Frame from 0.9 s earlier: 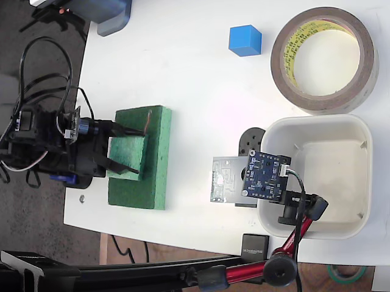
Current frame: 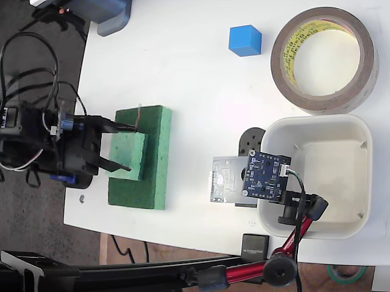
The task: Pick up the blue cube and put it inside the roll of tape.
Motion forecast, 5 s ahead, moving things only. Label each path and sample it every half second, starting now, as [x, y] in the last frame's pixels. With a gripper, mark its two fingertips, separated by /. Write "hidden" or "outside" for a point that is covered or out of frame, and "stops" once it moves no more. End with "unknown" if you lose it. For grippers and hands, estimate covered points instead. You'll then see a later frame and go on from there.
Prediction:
blue cube: [245, 41] [245, 41] [245, 41] [245, 41] [245, 41] [245, 41] [245, 41] [244, 38] [253, 20] [296, 36] [325, 48]
black robot gripper: [136, 129]/[131, 170] [151, 91]/[145, 134] [205, 28]/[199, 68] [220, 24]/[215, 62] [235, 21]/[230, 57] [248, 18]/[243, 53] [252, 21]/[248, 55] [251, 20]/[249, 50] [260, 0]/[262, 32] [303, 15]/[308, 50] [310, 26]/[313, 68]

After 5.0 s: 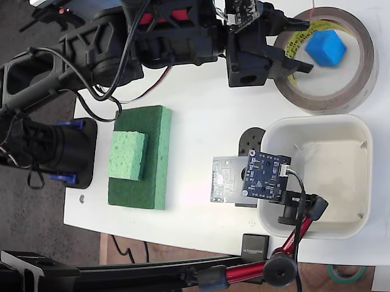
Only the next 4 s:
blue cube: [325, 48] [329, 53] [332, 58] [335, 61] stops
black robot gripper: [310, 26]/[313, 68] [251, 66]/[251, 107] [192, 105]/[188, 146] [145, 137]/[138, 177] stops

